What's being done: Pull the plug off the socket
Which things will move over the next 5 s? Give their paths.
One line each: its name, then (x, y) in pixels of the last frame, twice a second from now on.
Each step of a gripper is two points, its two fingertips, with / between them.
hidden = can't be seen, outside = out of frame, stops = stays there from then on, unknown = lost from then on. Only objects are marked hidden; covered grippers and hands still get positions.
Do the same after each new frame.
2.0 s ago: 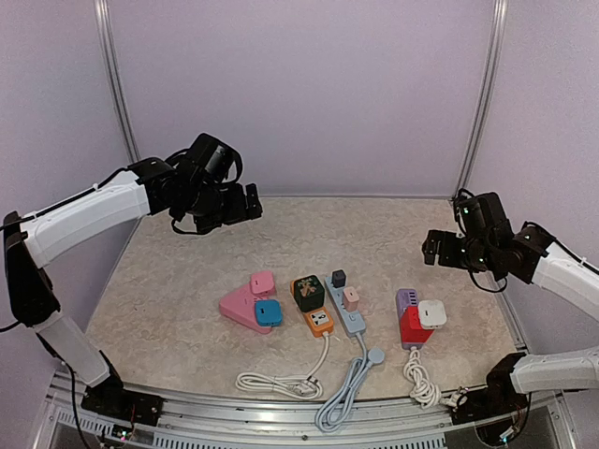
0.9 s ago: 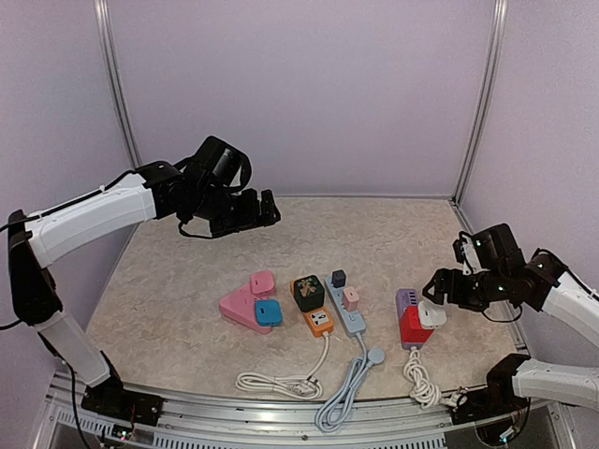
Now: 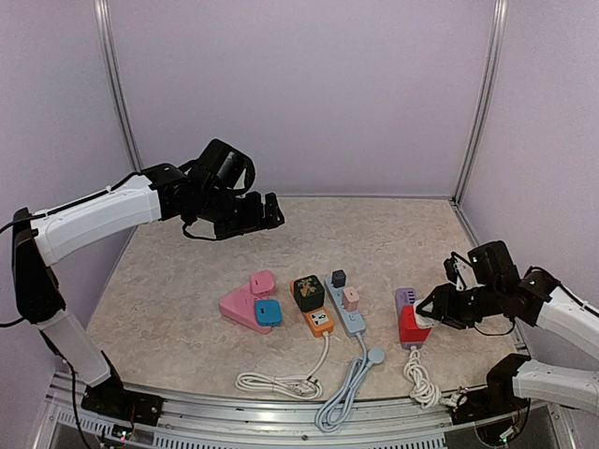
white plug adapter: (428, 313) (421, 311) (430, 315) (423, 311) (411, 295) (399, 281) stops
red cube adapter: (415, 325) (412, 324) (415, 325) (411, 322) (399, 307) (389, 292) stops
purple power strip: (409, 319) (408, 318) (409, 319) (404, 317) (393, 303) (383, 290) stops
robot's left gripper: (246, 229)/(283, 220) (247, 231)/(284, 221) (247, 234)/(284, 224) (248, 236)/(285, 227) (247, 237)/(284, 227) (299, 230)/(332, 221) (342, 255)/(359, 248) (379, 262)/(383, 261) (383, 277)/(385, 277) (386, 283)/(386, 283) (386, 283)/(386, 283)
robot's right gripper: (418, 309)/(431, 315) (409, 303)/(425, 311) (414, 314)/(434, 321) (411, 315)/(426, 320) (399, 297)/(413, 303) (383, 279)/(405, 288) (398, 268)/(420, 280) (402, 279)/(416, 288) (401, 277)/(411, 285) stops

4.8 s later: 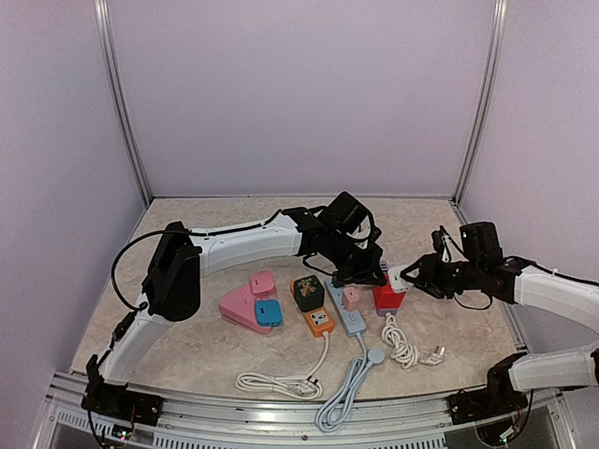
white plug adapter: (402, 279) (400, 278) (399, 278) (399, 277) (400, 277) (402, 276) (402, 257) (415, 239) (429, 239) (439, 253) (443, 261)
robot's left gripper: (385, 283)/(385, 283) (386, 283)/(386, 283) (387, 284)/(387, 284) (385, 283)/(385, 283) (387, 285)/(387, 285) (387, 285)/(387, 285) (388, 286)/(388, 286) (386, 281)/(386, 281) (331, 220)/(331, 220) (281, 237)/(281, 237) (280, 229)/(280, 229)
robot's right gripper: (402, 274)/(412, 281) (403, 274)/(411, 281) (400, 274)/(408, 280) (401, 272)/(404, 275) (404, 273)/(407, 277) (405, 272)/(407, 276) (407, 253)/(408, 257) (419, 235)/(421, 239) (428, 233)/(433, 235) (438, 250)/(443, 249) (438, 258)/(446, 257)

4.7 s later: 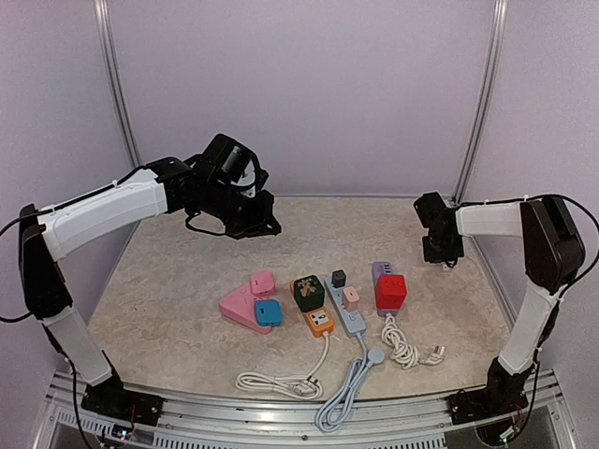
red cube adapter: (390, 292) (390, 292) (390, 292) (390, 292) (390, 292) (390, 292) (390, 292) (389, 294) (390, 316) stops
purple power strip: (385, 289) (385, 289) (385, 289) (385, 289) (385, 289) (385, 289) (385, 289) (383, 289) (382, 309) (385, 313) (387, 313)
robot's left gripper: (280, 229)/(280, 229) (280, 229)/(280, 229) (282, 233)/(282, 233) (282, 233)/(282, 233) (284, 235)/(284, 235) (290, 244)/(290, 244) (307, 242)/(307, 242) (340, 252)/(340, 252) (377, 268)/(377, 268) (383, 291)/(383, 291) (383, 298)/(383, 298)
robot's right gripper: (443, 256)/(448, 255) (433, 258)/(446, 256) (426, 253)/(442, 252) (409, 234)/(431, 234) (382, 249)/(410, 249) (376, 277)/(408, 276) (378, 288)/(404, 287) (379, 290)/(401, 289) (382, 313)/(404, 310) stops

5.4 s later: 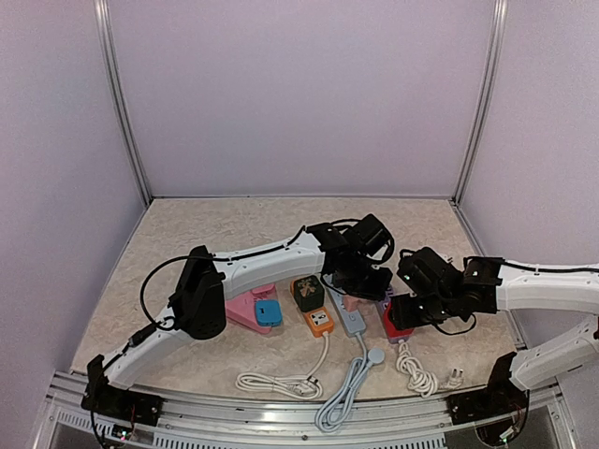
red cube adapter: (398, 319) (398, 316) (400, 312) (397, 308) (406, 288) (415, 268) (415, 246) (394, 235) (388, 239) (393, 243) (402, 245)
robot's left gripper: (383, 299)/(383, 299) (382, 300)/(382, 300) (382, 300)/(383, 301) (382, 301)/(382, 301) (382, 301)/(382, 301) (377, 280)/(378, 280) (337, 248)/(337, 248) (291, 247)/(291, 247) (286, 253)/(286, 253) (289, 252)/(289, 252) (291, 253)/(291, 253)
robot's right gripper: (390, 316)/(412, 312) (389, 313)/(411, 308) (389, 310)/(411, 306) (387, 303)/(410, 299) (398, 300)/(421, 297) (423, 269)/(445, 273) (411, 237)/(428, 244) (392, 226)/(405, 235) (388, 230)/(399, 240) (392, 235)/(403, 245) (393, 237)/(411, 251)

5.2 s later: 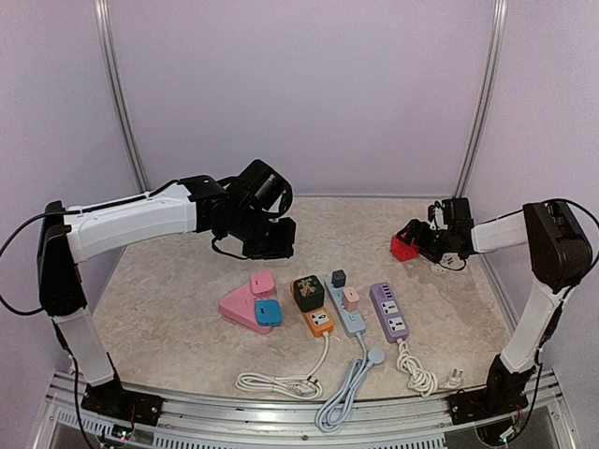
red cube adapter: (405, 246) (409, 247) (418, 249) stops
small pale pink plug: (350, 298) (350, 298) (350, 298) (350, 298) (350, 298) hidden hidden (372, 315) stops
light blue power strip: (345, 306) (345, 306) (345, 306) (345, 306) (345, 306) (347, 306) (352, 310) (365, 322) stops
small dark gray plug: (339, 279) (339, 279) (339, 279) (339, 279) (339, 279) (340, 279) (344, 282) (358, 293) stops
robot's left gripper: (292, 253)/(292, 253) (295, 255)/(295, 255) (295, 255)/(295, 255) (298, 255)/(298, 255) (301, 257)/(301, 257) (303, 257)/(303, 257) (328, 259)/(328, 259) (359, 279)/(359, 279) (362, 291)/(362, 291) stops
robot's right gripper: (399, 235)/(418, 249) (406, 241)/(428, 253) (412, 244)/(432, 253) (387, 246)/(409, 249) (359, 278)/(380, 275) (344, 300)/(358, 296) (352, 304)/(360, 302) (368, 317)/(377, 315) stops

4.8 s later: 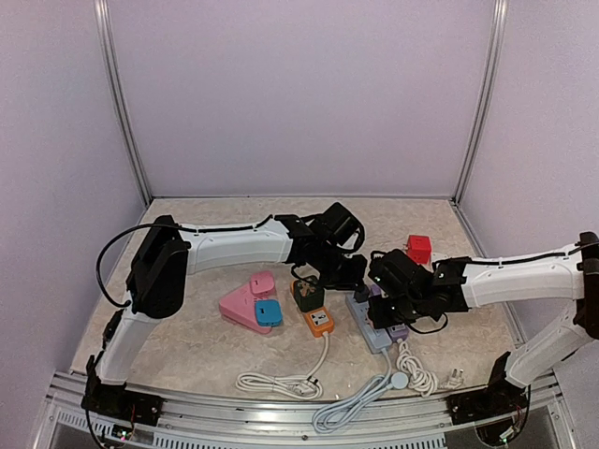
small pale pink plug: (374, 316) (375, 315) (376, 316) (375, 316) (376, 316) (377, 315) (378, 312) (376, 313) hidden (391, 286) (412, 272)
robot's right gripper: (370, 314)/(379, 312) (372, 313)/(380, 311) (371, 313)/(380, 312) (371, 314)/(380, 312) (374, 311)/(382, 311) (372, 313)/(381, 312) (376, 309)/(384, 309) (372, 312)/(381, 310) (375, 310)/(384, 309) (380, 288)/(388, 289) (407, 268)/(415, 270)

